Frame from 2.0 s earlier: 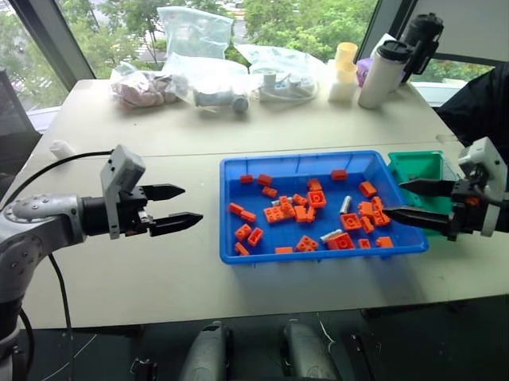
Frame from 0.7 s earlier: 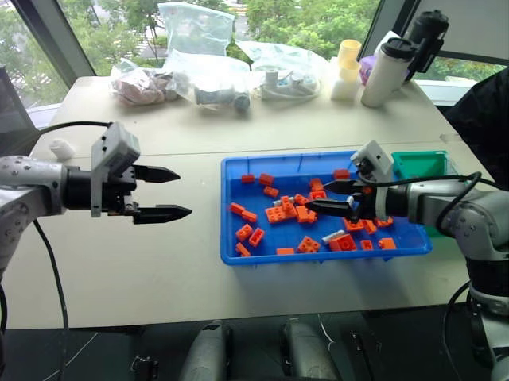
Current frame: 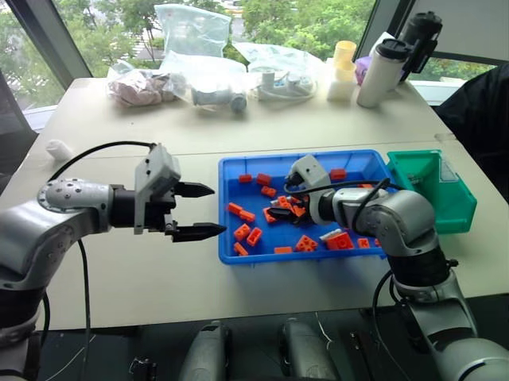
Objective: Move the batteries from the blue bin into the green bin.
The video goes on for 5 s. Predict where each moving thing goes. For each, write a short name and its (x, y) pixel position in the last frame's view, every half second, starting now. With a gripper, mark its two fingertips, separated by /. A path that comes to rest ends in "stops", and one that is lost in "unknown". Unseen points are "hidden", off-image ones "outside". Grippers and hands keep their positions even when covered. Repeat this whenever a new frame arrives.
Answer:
silver battery: (282, 202) (269, 200) (271, 192) (271, 192) (266, 193) (270, 183) (411, 139) (447, 166) (434, 189) (432, 201) (434, 202)
left gripper: (215, 192)/(227, 228) (218, 190)/(230, 225) (221, 191)/(233, 226) (221, 192)/(234, 226) (221, 193)/(235, 227) (222, 192)/(236, 225) (257, 170)/(271, 206) (271, 180)/(283, 219) (262, 183)/(271, 222) (250, 188)/(258, 226) (245, 191)/(254, 229)
right gripper: (286, 196)/(266, 211) (284, 198)/(278, 204) (289, 183)/(286, 188) (275, 186)/(264, 200) (263, 188)/(264, 203) (268, 181)/(270, 187) (408, 144)/(405, 148) (444, 173)/(441, 179) (433, 153)/(407, 165) (383, 164)/(358, 183) (355, 203)/(342, 217)

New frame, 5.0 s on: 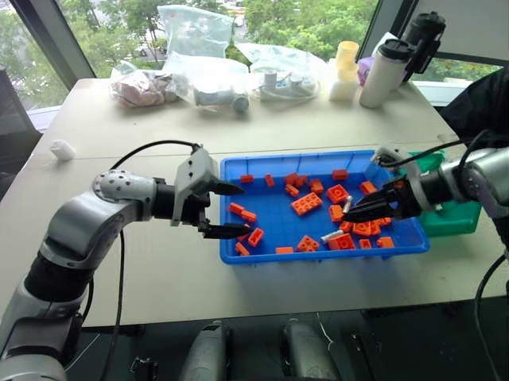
silver battery: (332, 236) (332, 236) (325, 227) (324, 225) (324, 225) (324, 225) (324, 225) (324, 225) (318, 217) (408, 143) (442, 174)
left gripper: (245, 191)/(254, 229) (252, 195)/(262, 233) (254, 191)/(266, 229) (258, 190)/(270, 228) (257, 190)/(269, 227) (258, 188)/(270, 225) (256, 190)/(268, 228) (256, 190)/(268, 227) (255, 190)/(267, 226) (279, 169)/(292, 206) (281, 167)/(292, 204)
right gripper: (355, 203)/(342, 217) (350, 232)/(338, 246) (334, 236)/(322, 248) (321, 238)/(309, 249) (317, 233)/(315, 241) (282, 187)/(270, 198) (332, 195)/(317, 220) (332, 213)/(321, 233) (317, 212)/(315, 220) (404, 141)/(400, 145) (446, 161)/(439, 168)

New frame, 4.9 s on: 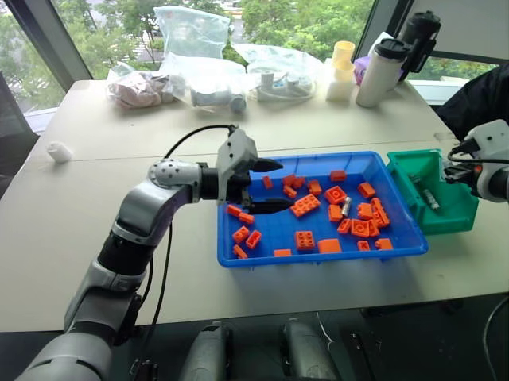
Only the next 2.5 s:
silver battery: (447, 167) (424, 199) hidden hidden hidden (428, 200)
silver battery: (346, 206) (346, 206) (349, 208) (348, 208) (354, 211) (394, 165)
left gripper: (283, 166)/(294, 203) (273, 170)/(284, 206) (267, 176)/(278, 214) (266, 176)/(277, 215) (266, 176)/(277, 214) (277, 171)/(288, 209)
right gripper: (447, 167)/(444, 172) (441, 136)/(420, 152) (381, 179)/(356, 191) (365, 193)/(339, 205) (351, 202)/(341, 208) (385, 154)/(381, 157)

